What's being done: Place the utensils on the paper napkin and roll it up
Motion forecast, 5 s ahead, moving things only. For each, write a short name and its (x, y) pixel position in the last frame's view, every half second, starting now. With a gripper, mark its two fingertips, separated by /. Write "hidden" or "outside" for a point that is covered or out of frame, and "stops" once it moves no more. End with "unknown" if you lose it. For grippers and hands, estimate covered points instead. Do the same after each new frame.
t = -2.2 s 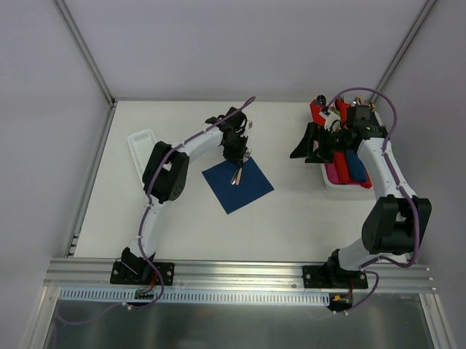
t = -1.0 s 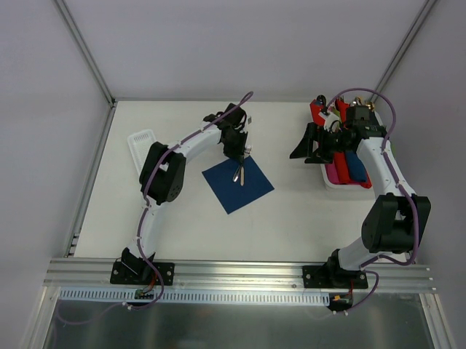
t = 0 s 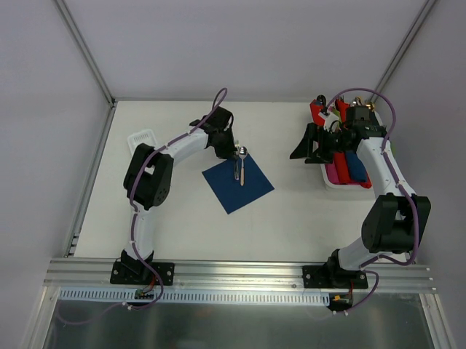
blue paper napkin: (238, 182) (238, 182) (238, 182) (238, 182) (238, 182) (238, 182) (238, 182) (238, 182) (238, 183) (237, 186) (237, 191)
silver fork: (237, 160) (236, 163) (237, 165) (238, 165) (238, 166) (239, 166) (239, 166) (239, 166) (238, 167) (238, 171) hidden
robot's left gripper: (237, 158)/(237, 158) (236, 162)/(237, 162) (238, 164)/(238, 164) (238, 162)/(239, 162) (237, 162)/(240, 162) (209, 128)/(216, 124) (178, 146)/(186, 137) (178, 148)/(186, 139) (179, 145)/(186, 136) (177, 144)/(185, 135) (174, 148)/(189, 132)
robot's right gripper: (291, 157)/(305, 161) (291, 157)/(305, 161) (291, 157)/(305, 161) (291, 157)/(305, 161) (291, 157)/(304, 161) (256, 183)/(263, 178) (226, 219)/(229, 210) (226, 214)/(229, 205) (227, 215)/(229, 209) (228, 215)/(228, 215) (229, 212)/(229, 212)

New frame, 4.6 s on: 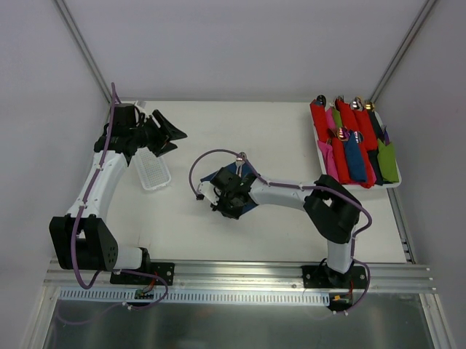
robot's left gripper: (177, 145)/(186, 135) (174, 148)/(189, 132) (175, 158)/(190, 143) (182, 167)/(198, 155) (205, 172)/(211, 170) (218, 181)/(221, 179) (221, 181)/(223, 180) (225, 182)/(226, 182) (225, 188)/(225, 188) stops
robot's right gripper: (229, 216)/(229, 216) (230, 208)/(230, 208) (233, 189)/(233, 189) (238, 182)/(238, 182) (238, 179)/(238, 179) (239, 177)/(239, 177) (241, 176)/(241, 176) (241, 174)/(241, 174) (241, 173)/(241, 173) (253, 161)/(258, 160) (244, 179)/(246, 180)

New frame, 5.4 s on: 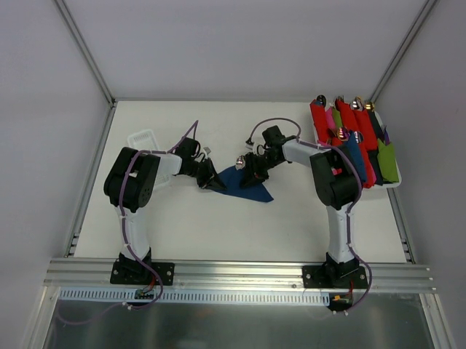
robot's right gripper: (240, 187)/(242, 187) (249, 190)/(251, 190) (252, 186)/(254, 186) (245, 181)/(247, 180) (236, 192)/(237, 192) (246, 195)/(247, 195) (252, 200)/(253, 200) (265, 204)/(266, 204) (256, 178)/(257, 177) (242, 186)/(242, 186) (247, 189)/(248, 189)

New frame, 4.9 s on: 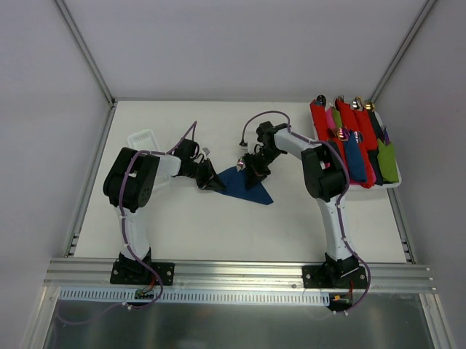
robot's left gripper: (225, 188)/(225, 188) (225, 187)/(228, 184) (237, 178)/(238, 176) (242, 180)/(243, 180) stops
robot's right gripper: (247, 188)/(247, 188) (248, 188)/(248, 188) (249, 187)/(249, 187) (249, 187)/(250, 187) (249, 187)/(250, 187) (257, 178)/(262, 178) (268, 190)/(279, 191) (260, 198)/(271, 200) (251, 188)/(259, 191) (252, 185)/(257, 188) (255, 185)/(256, 186)

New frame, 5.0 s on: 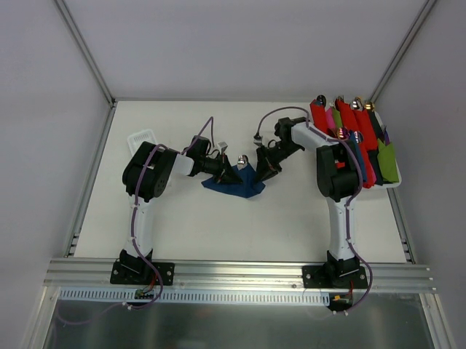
robot's left gripper: (242, 182)/(242, 182) (241, 182)/(242, 182) (241, 182)/(242, 182) (241, 182)/(241, 182) (241, 183)/(241, 183) (240, 183)/(240, 183) (240, 182)/(240, 181) (233, 170)/(234, 168) (236, 174)/(237, 174) (241, 181)/(241, 181) (240, 182)/(241, 182)
robot's right gripper: (254, 183)/(255, 183) (237, 185)/(237, 185) (248, 182)/(257, 185) (254, 189)/(262, 190) (263, 200)/(264, 201) (247, 181)/(247, 181) (240, 186)/(240, 186) (242, 187)/(242, 187) (251, 188)/(251, 188) (253, 189)/(253, 189) (241, 183)/(241, 183)

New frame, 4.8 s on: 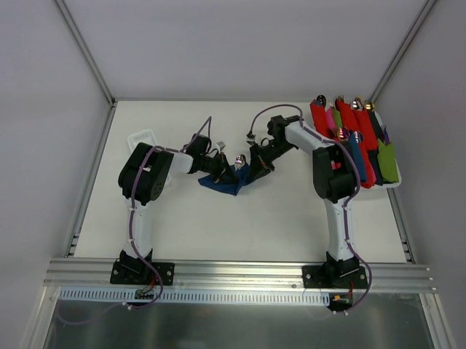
blue paper napkin: (229, 180) (226, 181) (225, 181) (225, 181) (223, 182) (222, 182) (221, 182) (222, 182) (222, 182) (218, 182) (218, 182)
robot's left gripper: (241, 182)/(241, 182) (239, 181)/(240, 179) (231, 172)/(233, 170) (220, 178)/(222, 177) (217, 183)/(218, 182) (215, 185)/(217, 183) (209, 163)/(211, 160) (223, 155)/(223, 153) (223, 157)/(223, 156) (217, 165)/(217, 164) (225, 170)/(225, 169)
robot's right gripper: (247, 182)/(247, 182) (239, 186)/(239, 186) (238, 184)/(239, 185) (229, 182)/(235, 186) (224, 180)/(232, 185) (220, 177)/(229, 182) (218, 177)/(230, 184) (219, 177)/(231, 184) (219, 177)/(231, 185) (216, 177)/(226, 184) (216, 177)/(226, 184)

